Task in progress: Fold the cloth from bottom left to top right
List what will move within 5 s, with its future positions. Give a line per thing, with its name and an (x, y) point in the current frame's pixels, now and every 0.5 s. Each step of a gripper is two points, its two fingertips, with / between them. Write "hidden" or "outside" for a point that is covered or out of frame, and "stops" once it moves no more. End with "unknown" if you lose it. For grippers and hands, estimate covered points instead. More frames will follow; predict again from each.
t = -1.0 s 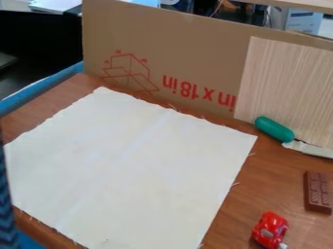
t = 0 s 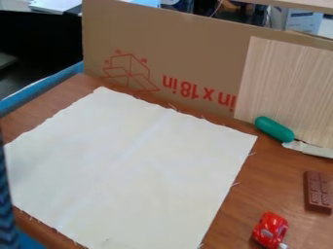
white cloth: (125, 168) (125, 168) (125, 168) (123, 168) (115, 166) (102, 164) (100, 163) (107, 168) (119, 167) (131, 163) (146, 158)
black robot gripper: outside outside outside outside outside outside (3, 133)/(5, 136) (41, 125)/(43, 128) (101, 113)/(104, 115) (155, 104)/(158, 106) (193, 110)/(196, 112)

